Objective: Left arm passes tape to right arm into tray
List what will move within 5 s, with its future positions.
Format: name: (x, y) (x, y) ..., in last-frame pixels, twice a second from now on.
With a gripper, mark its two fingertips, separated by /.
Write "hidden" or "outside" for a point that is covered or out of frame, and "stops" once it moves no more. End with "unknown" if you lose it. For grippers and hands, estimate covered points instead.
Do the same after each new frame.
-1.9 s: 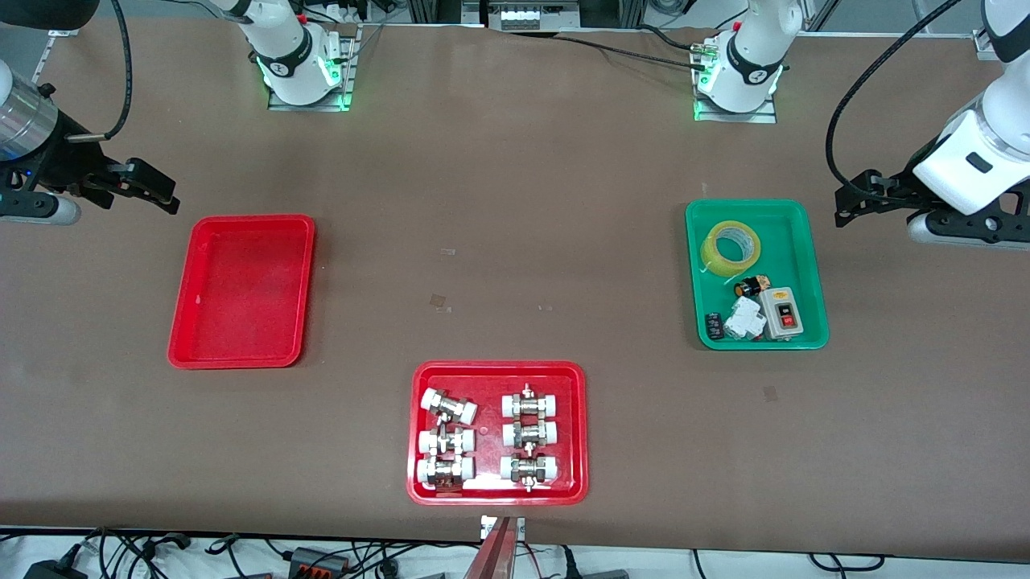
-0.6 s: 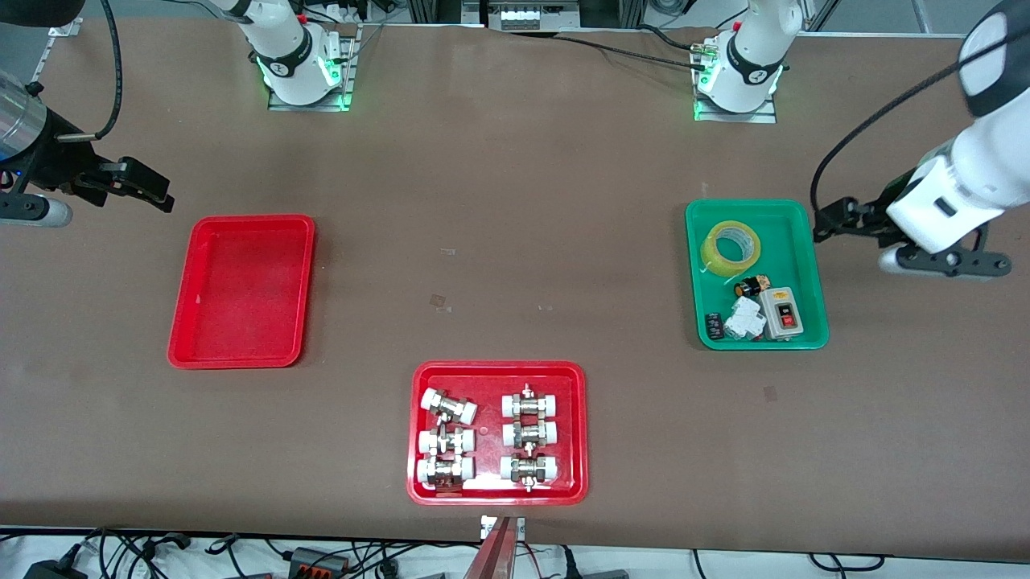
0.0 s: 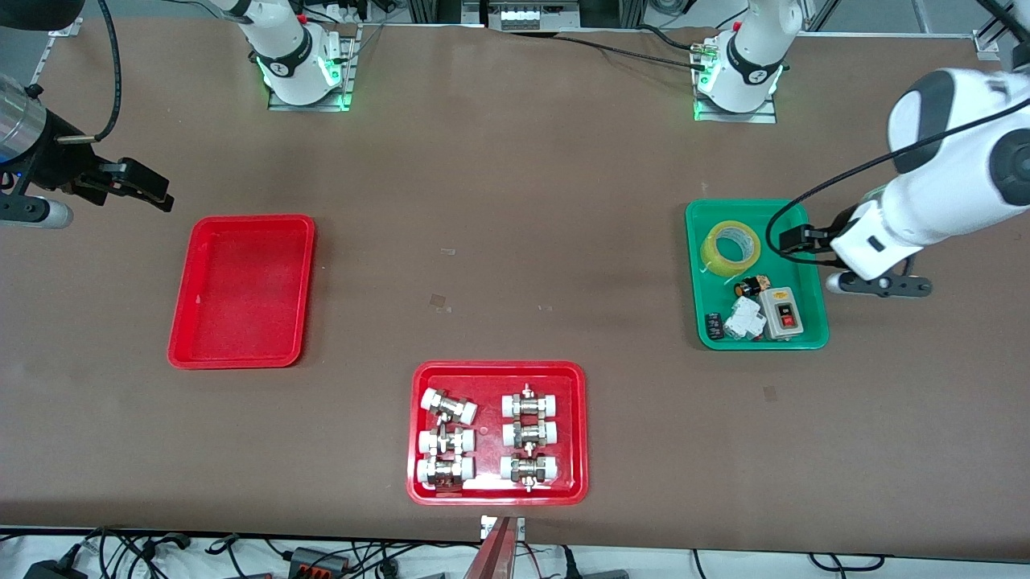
yellow tape roll: (731, 248) (731, 248) (731, 248) (731, 248) (734, 246) (742, 241) (718, 226) (629, 217) (531, 241) (483, 262) (467, 268)
robot's left gripper: (782, 253)/(835, 256) (739, 256)/(784, 261) (727, 251)/(770, 258) (728, 244)/(769, 250) (739, 247)/(758, 249) (749, 242)/(758, 243) (762, 229)/(773, 232) (650, 216)/(661, 220) (540, 255)/(550, 259) (498, 266)/(508, 270) (470, 275)/(480, 279)
robot's right gripper: (106, 200)/(167, 206) (106, 200)/(167, 206) (106, 200)/(167, 206) (106, 199)/(167, 206) (106, 199)/(167, 206) (105, 199)/(166, 206) (105, 199)/(166, 206) (129, 212)/(187, 218) (199, 217)/(245, 211) (274, 235)/(303, 225) (363, 268)/(395, 256)

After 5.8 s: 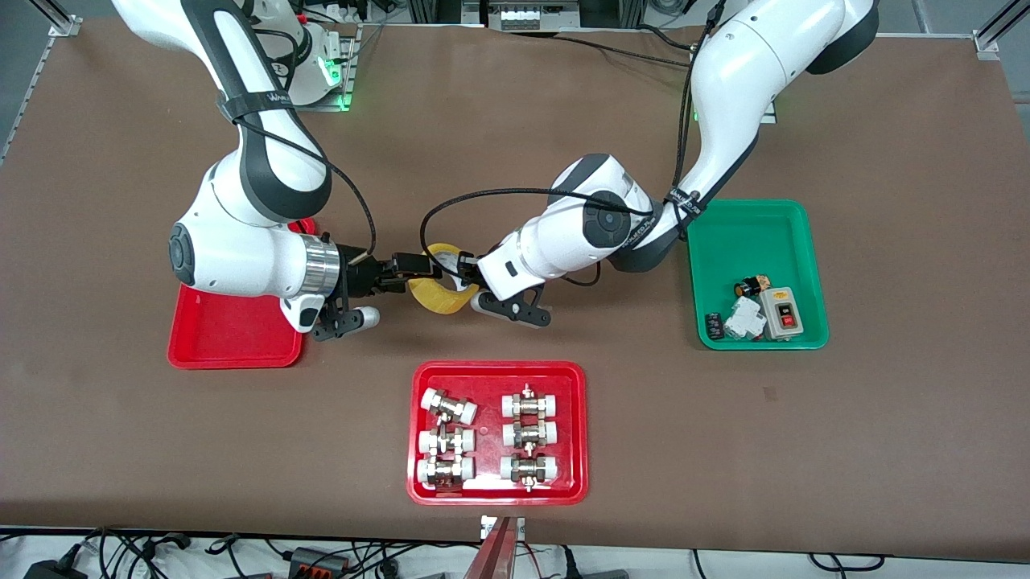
yellow tape roll: (443, 278) (444, 282) (445, 285) (424, 290) (344, 292) (272, 286) (264, 281) (263, 280) (258, 286) stops
robot's left gripper: (462, 281)/(472, 284) (464, 284)/(474, 287) (464, 284)/(475, 288) (517, 307)/(560, 319) (655, 288)/(710, 294) (753, 268)/(812, 263) (767, 261)/(829, 257) (797, 261)/(860, 262) (854, 266)/(918, 261) (852, 226)/(916, 221) (858, 230)/(922, 224)
robot's right gripper: (403, 287)/(438, 274) (413, 288)/(434, 279) (413, 288)/(434, 279) (406, 293)/(427, 284) (301, 291)/(317, 282) (236, 277)/(245, 266) (234, 276)/(239, 265) (231, 284)/(239, 267) (199, 310)/(219, 280) (148, 307)/(189, 280) (114, 251)/(172, 234)

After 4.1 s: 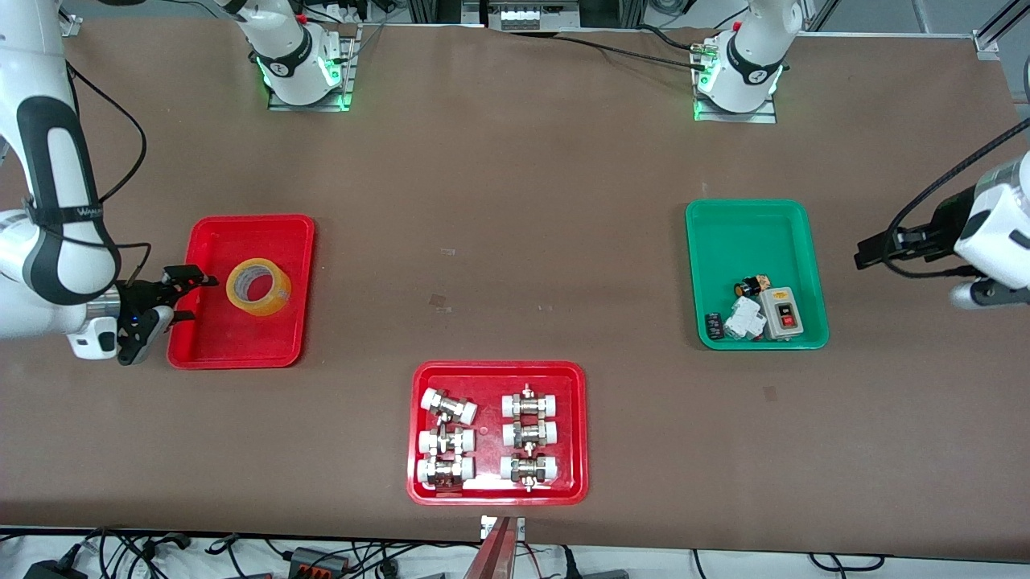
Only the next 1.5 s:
robot's left gripper: (857, 263)/(921, 257) (853, 226)/(917, 221) stops
robot's right gripper: (192, 313)/(214, 281) (142, 303)/(187, 277) (114, 237)/(173, 223) (106, 177)/(170, 175)

